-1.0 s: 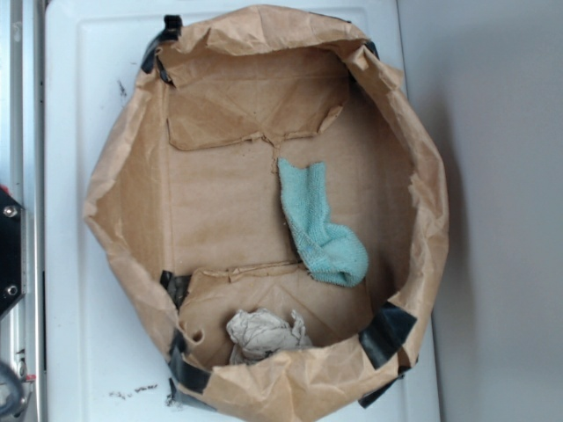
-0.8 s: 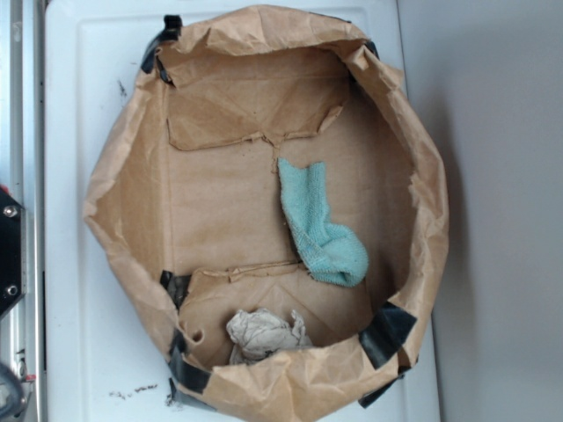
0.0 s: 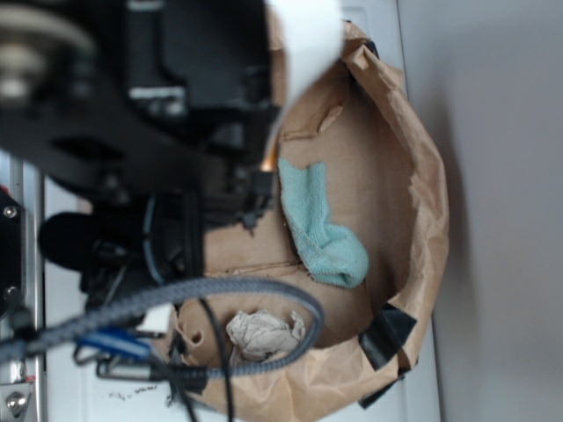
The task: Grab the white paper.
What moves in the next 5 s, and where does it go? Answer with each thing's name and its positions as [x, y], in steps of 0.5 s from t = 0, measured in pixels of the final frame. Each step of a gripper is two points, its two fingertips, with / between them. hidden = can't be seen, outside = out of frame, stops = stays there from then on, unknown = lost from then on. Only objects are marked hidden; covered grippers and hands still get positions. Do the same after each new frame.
crumpled white paper: [267, 339] [267, 339] [267, 339] [267, 339] [267, 339] [267, 339] [267, 339] [255, 341] [242, 343] hidden hidden
teal cloth: [319, 226] [319, 226] [319, 226] [319, 226] [319, 226] [319, 226] [319, 226] hidden hidden [297, 247] [297, 247]
black robot gripper: [169, 308]/[198, 180] [208, 282]/[238, 166] [271, 244]/[347, 167] [236, 275]/[313, 199] [220, 305]/[296, 229] [268, 282]/[346, 215] [257, 299]/[349, 251] [232, 315]/[322, 280] [207, 331]/[295, 309] [203, 334]/[271, 318] [202, 334]/[255, 320]

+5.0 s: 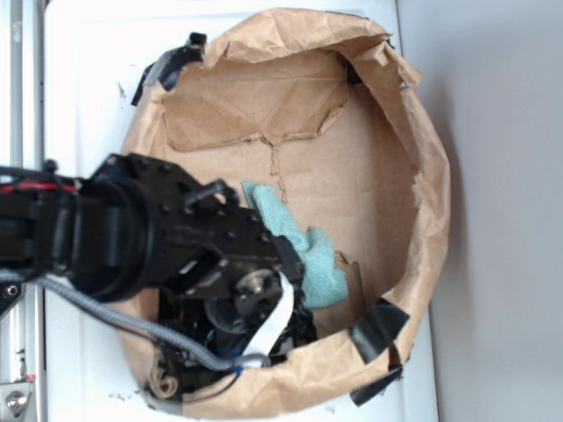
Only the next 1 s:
teal cloth: [297, 247] [321, 233] [344, 219]
black robot gripper: [202, 334]/[255, 320] [255, 268]/[314, 242] [308, 202]/[372, 163]

